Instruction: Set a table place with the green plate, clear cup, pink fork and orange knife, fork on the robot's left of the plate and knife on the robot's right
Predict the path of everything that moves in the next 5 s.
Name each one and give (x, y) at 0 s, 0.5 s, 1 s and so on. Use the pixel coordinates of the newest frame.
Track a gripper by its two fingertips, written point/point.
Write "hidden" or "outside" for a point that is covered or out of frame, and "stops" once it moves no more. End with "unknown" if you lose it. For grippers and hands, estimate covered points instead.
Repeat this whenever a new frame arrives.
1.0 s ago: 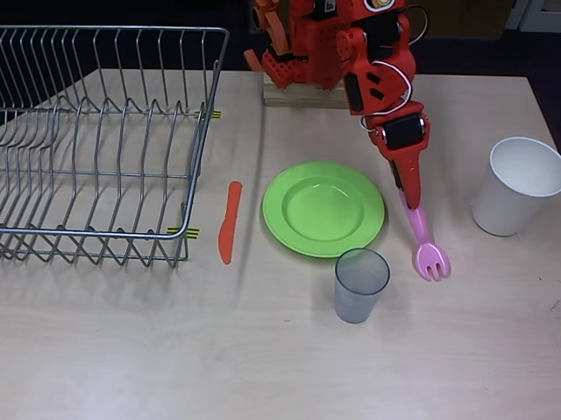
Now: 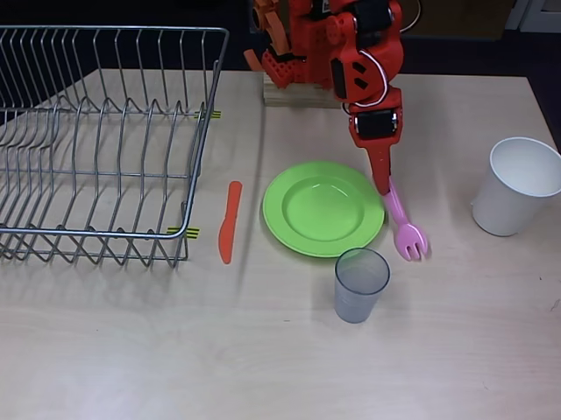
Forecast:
pink fork: (402, 220) (405, 216) (408, 212) (412, 206) (415, 205) (415, 212) (420, 218) (427, 220) (425, 218) (419, 217) (414, 224)
gripper: (385, 189)/(385, 189) (392, 188)/(388, 203) (390, 181)/(380, 210) (396, 172)/(369, 216) (411, 159)/(370, 203) (402, 177)/(357, 217) (396, 173)/(340, 208) (418, 180)/(365, 212) (436, 176)/(377, 203) (412, 180)/(355, 183) (401, 179)/(346, 173)

